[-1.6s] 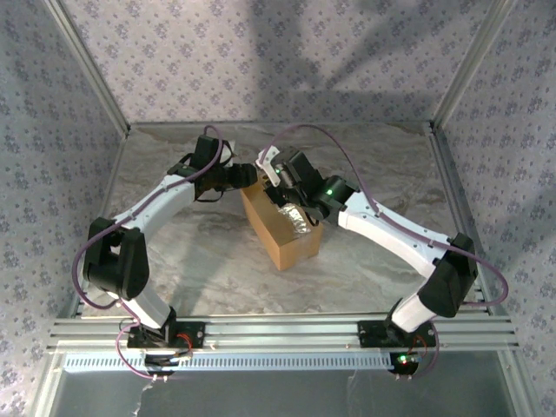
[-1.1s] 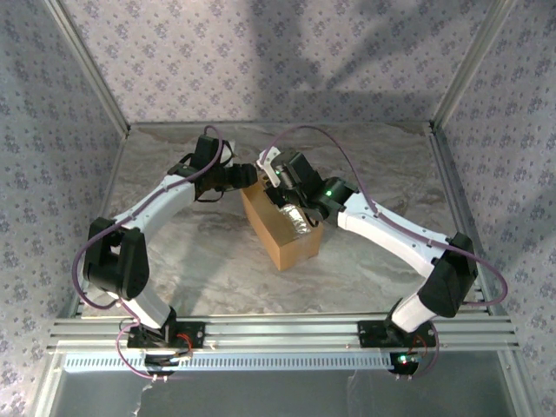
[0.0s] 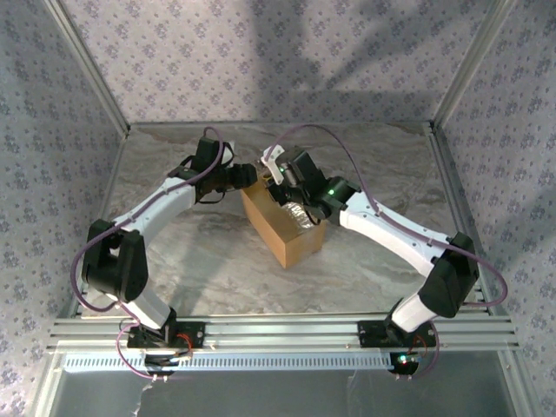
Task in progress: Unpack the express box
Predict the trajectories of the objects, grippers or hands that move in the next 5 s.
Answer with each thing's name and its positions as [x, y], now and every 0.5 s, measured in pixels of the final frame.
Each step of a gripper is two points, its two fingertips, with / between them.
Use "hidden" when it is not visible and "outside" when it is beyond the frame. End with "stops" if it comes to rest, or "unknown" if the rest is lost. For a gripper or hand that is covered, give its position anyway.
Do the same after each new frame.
yellow utility knife: [269, 182] [270, 182] [270, 182] [270, 183] [270, 184] [270, 186] [271, 187] [273, 189] [275, 191] [276, 193] [277, 195]
robot's right gripper: [270, 182]/[275, 178] [271, 184]/[276, 180] [272, 184]/[277, 180] [272, 184]/[277, 181] [273, 185]/[277, 181] [272, 187]/[277, 183] [274, 188]/[279, 184] [276, 189]/[281, 186] [279, 194]/[284, 190] stops

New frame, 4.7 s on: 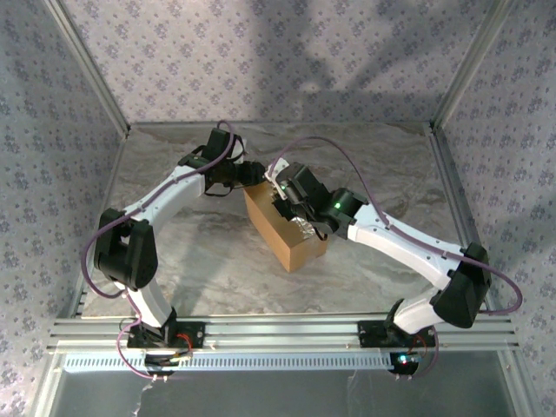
yellow utility knife: [277, 194] [277, 195] [277, 195] [278, 196] [280, 197] [281, 199] [282, 199] [283, 200] [283, 201] [284, 202] [286, 205]
robot's right gripper: [279, 195]/[284, 191] [279, 196]/[283, 193] [278, 197]/[283, 193] [278, 198]/[283, 194] [281, 198]/[286, 194] [282, 199]/[287, 195] [282, 200]/[287, 196] [283, 200]/[288, 196] [284, 201]/[289, 197] stops

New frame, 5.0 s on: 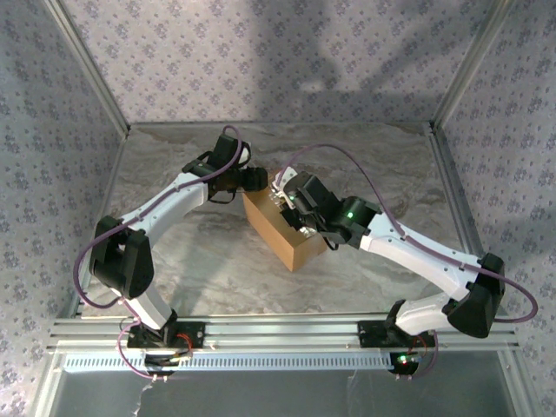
yellow utility knife: [286, 205] [287, 206] [288, 208] [288, 208] [288, 209] [288, 210] [289, 211] [289, 212] [290, 214] stops
robot's right gripper: [287, 204]/[291, 200] [287, 205]/[292, 201] [288, 206]/[293, 202] [288, 206]/[293, 202] [288, 207]/[293, 203] [288, 207]/[293, 203] [288, 208]/[293, 204] [290, 209]/[295, 205] [290, 210]/[295, 206] [292, 213]/[297, 209] [292, 216]/[298, 212]

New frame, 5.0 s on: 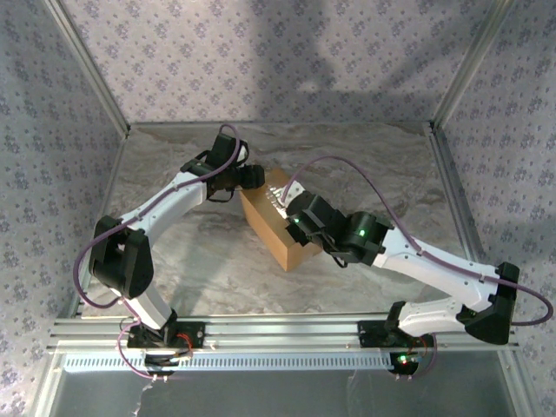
robot's left gripper: [243, 180]/[259, 178] [242, 179]/[258, 177] [237, 178]/[254, 176] [244, 169]/[260, 169] [266, 180]/[281, 179] [268, 179]/[283, 178] [267, 178]/[282, 177] [266, 178]/[281, 176] [265, 178]/[279, 176] [258, 176]/[273, 174] [258, 176]/[272, 174]

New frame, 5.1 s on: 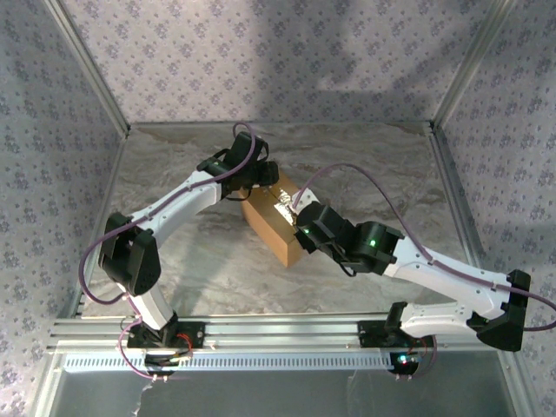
brown cardboard box: [281, 216] [281, 216] [281, 216] [281, 216] [281, 215] [280, 215] [280, 215] [278, 213] [273, 204] [268, 191] [267, 191]
yellow utility knife: [298, 223] [300, 224] [301, 225] [303, 226] [305, 228] [307, 229] [308, 231] [310, 232] [311, 233] hidden hidden
robot's left gripper: [257, 176]/[272, 174] [257, 176]/[271, 173] [256, 175]/[270, 173] [255, 175]/[270, 173] [254, 175]/[269, 173] [252, 175]/[267, 172] [251, 174]/[265, 171] [246, 173]/[261, 170] [235, 170]/[250, 167] [231, 170]/[246, 167] [223, 167]/[239, 164]
robot's right gripper: [300, 222]/[306, 219] [301, 223]/[306, 219] [302, 223]/[307, 219] [305, 225]/[310, 221] [307, 228]/[313, 224] [310, 231]/[315, 227] [311, 232]/[317, 228] [314, 234]/[319, 230] [320, 239]/[325, 235] [322, 242]/[328, 238] [335, 230]/[341, 227]

